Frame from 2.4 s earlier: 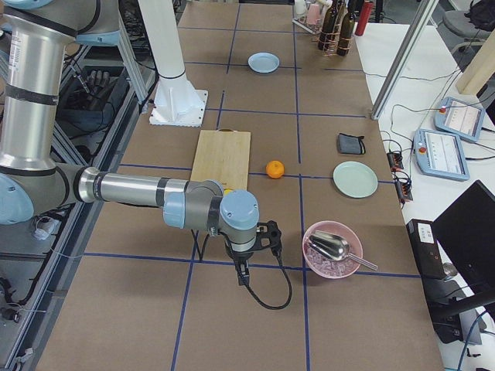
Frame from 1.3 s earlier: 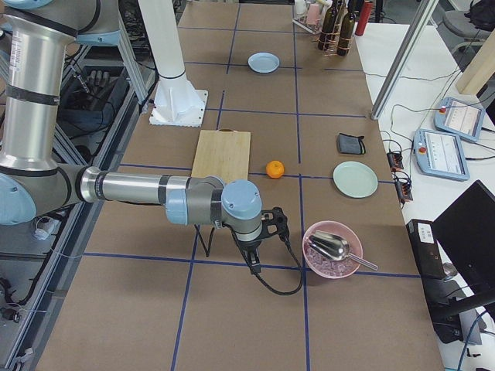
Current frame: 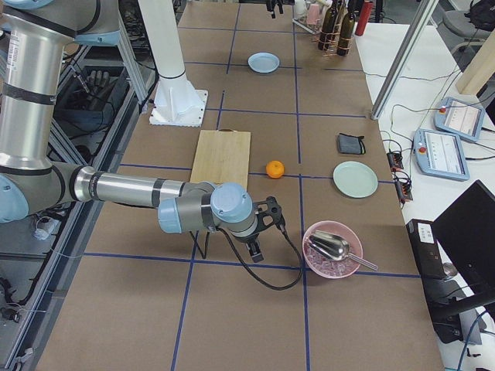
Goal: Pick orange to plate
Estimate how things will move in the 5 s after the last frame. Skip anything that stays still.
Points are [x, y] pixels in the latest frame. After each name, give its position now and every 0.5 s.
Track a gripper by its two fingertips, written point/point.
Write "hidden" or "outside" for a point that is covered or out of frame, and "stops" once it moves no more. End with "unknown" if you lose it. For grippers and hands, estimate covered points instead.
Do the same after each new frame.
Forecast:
light blue plate: [264, 63] [264, 63] [264, 63] [265, 63] [266, 64] [267, 66] [272, 71] [275, 88] [277, 109] stops
robot's left gripper: [283, 13]/[275, 17] [276, 37]/[273, 41] [273, 51]/[271, 55] [271, 54]/[270, 58] [271, 56]/[269, 59] [270, 58]/[270, 58] [272, 61]/[272, 61] [281, 79]/[281, 79] [278, 98]/[279, 98] [278, 101]/[278, 102] [286, 76]/[282, 83]

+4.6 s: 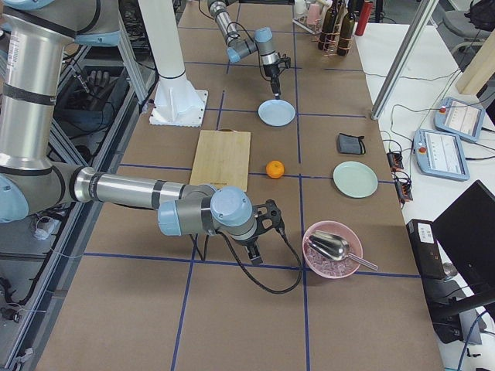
orange: [275, 169] [275, 169] [275, 169] [275, 169] [275, 169] [275, 169] [275, 169] [275, 169] [276, 164] [278, 158] [280, 151]
robot's left gripper: [278, 99]/[278, 102] [289, 67]/[284, 74] [296, 27]/[290, 33] [288, 3]/[282, 9] outside stops
robot's right gripper: [247, 230]/[256, 257] [258, 219]/[268, 245] [270, 196]/[280, 220] [284, 169]/[294, 191] [288, 161]/[297, 181] [286, 154]/[292, 171] [278, 154]/[282, 169] [274, 159]/[278, 173] [272, 163]/[276, 176] [271, 166]/[275, 177] [276, 149]/[279, 160]

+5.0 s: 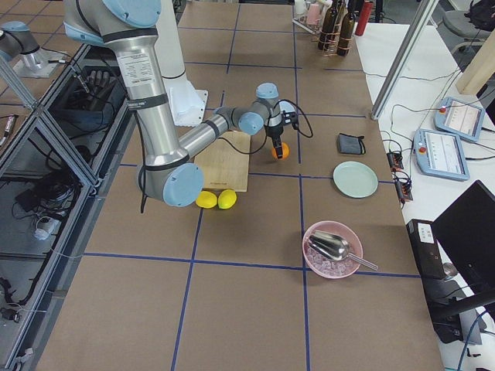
orange: [280, 151] [281, 134] [281, 117] [280, 108] stops
robot's right gripper: [277, 147]/[280, 158] [281, 115]/[281, 125] [280, 105]/[280, 113] [276, 108]/[275, 115] [276, 106]/[275, 114] [287, 102]/[286, 112] [304, 114]/[309, 127] [307, 148]/[319, 164] [283, 211]/[295, 231] [258, 244]/[264, 271] [258, 244]/[260, 273]

